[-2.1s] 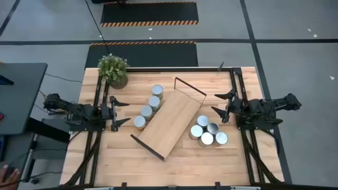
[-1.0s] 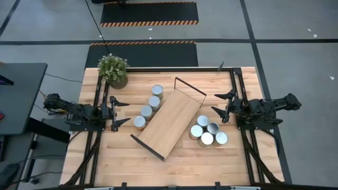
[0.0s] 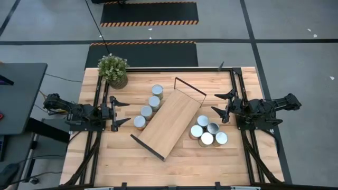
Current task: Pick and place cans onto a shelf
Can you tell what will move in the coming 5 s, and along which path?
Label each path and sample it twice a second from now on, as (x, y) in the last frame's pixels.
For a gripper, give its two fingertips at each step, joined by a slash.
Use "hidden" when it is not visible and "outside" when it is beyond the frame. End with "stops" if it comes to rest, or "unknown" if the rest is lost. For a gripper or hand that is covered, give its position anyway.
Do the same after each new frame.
robot's left gripper: (130, 105)/(131, 118) (131, 107)/(130, 118) (128, 103)/(127, 115) (124, 99)/(124, 111) (125, 100)/(125, 113) (120, 93)/(122, 107) stops
robot's right gripper: (210, 107)/(214, 95) (210, 107)/(214, 95) (214, 102)/(216, 92) (217, 100)/(218, 89) (206, 107)/(208, 95) (193, 116)/(195, 103) (193, 122)/(196, 110) (196, 122)/(203, 113) (197, 122)/(205, 113) (195, 121)/(203, 113) (199, 124)/(207, 116)

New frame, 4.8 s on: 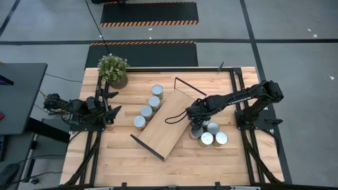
teal-label can: (203, 122) (205, 123) (202, 118) (193, 115) (180, 106) (177, 97) (178, 98) (179, 99) hidden (179, 98) (177, 97)
robot's right gripper: (198, 123)/(205, 114) (201, 125)/(208, 117) (200, 123)/(206, 114) (191, 116)/(196, 106) (180, 107)/(184, 97) (173, 99)/(177, 89) (176, 101)/(179, 91) (175, 98)/(179, 86) (186, 103)/(187, 90) (181, 102)/(182, 89) (180, 103)/(180, 90)

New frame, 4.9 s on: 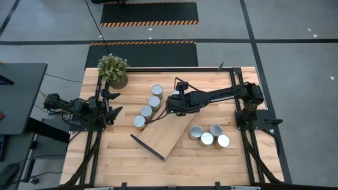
orange-label can: (195, 133) (195, 133) (195, 133) (195, 133) (195, 133) (195, 133) (196, 132) (193, 117) (189, 111) (186, 107) (186, 106)
robot's right gripper: (177, 101)/(178, 88) (185, 99)/(184, 87) (183, 101)/(182, 89) (186, 128)/(190, 116) (189, 133)/(195, 121) (192, 137)/(199, 126) (195, 138)/(200, 128) (193, 122)/(196, 110) (188, 111)/(189, 100) stops

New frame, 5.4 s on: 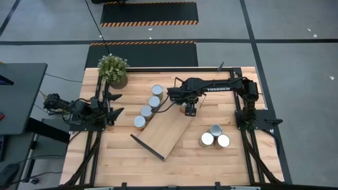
green-label can: (206, 140) (206, 140) (206, 140) (206, 140) (206, 140) (207, 140) (204, 136) (193, 126) (182, 116) (182, 114) hidden
robot's right gripper: (191, 109)/(193, 97) (182, 111)/(184, 98) (184, 107)/(185, 94) (186, 127)/(187, 113) (196, 140)/(197, 127) (203, 145)/(203, 131) (206, 144)/(206, 131) (191, 133)/(193, 122) (175, 121)/(178, 110) (175, 116)/(178, 105) (181, 118)/(178, 105)

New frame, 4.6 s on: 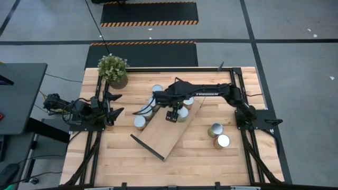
green-label can: (182, 114) hidden hidden (175, 108) (174, 107) (173, 104) stops
green-label can: (215, 130) (215, 130) (215, 130) (215, 130) (215, 130) (215, 130) (215, 130) (216, 130) (216, 130) (210, 126) (197, 121)
robot's right gripper: (173, 115)/(176, 104) (182, 118)/(178, 106) (187, 117)/(183, 106) (178, 112)/(176, 101) (174, 109)/(172, 98) (172, 111)/(170, 100) (193, 128)/(194, 115) (206, 129)/(214, 119) (211, 134)/(220, 125) (209, 134)/(216, 126) (192, 126)/(197, 116)

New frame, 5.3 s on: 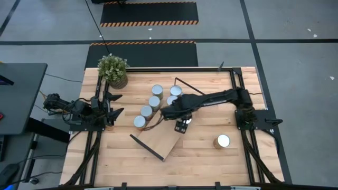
green-label can: (185, 119) (182, 115) hidden hidden hidden (182, 111) (182, 111) (182, 111) hidden hidden (182, 111)
robot's right gripper: (183, 124)/(186, 113) (180, 122)/(184, 110) (182, 119)/(186, 106) (181, 115)/(184, 102) (177, 105)/(180, 92) (169, 92)/(166, 79) (168, 85)/(167, 73) (171, 88)/(170, 76) (167, 92)/(166, 80) (167, 114)/(163, 101) (184, 135)/(183, 121)

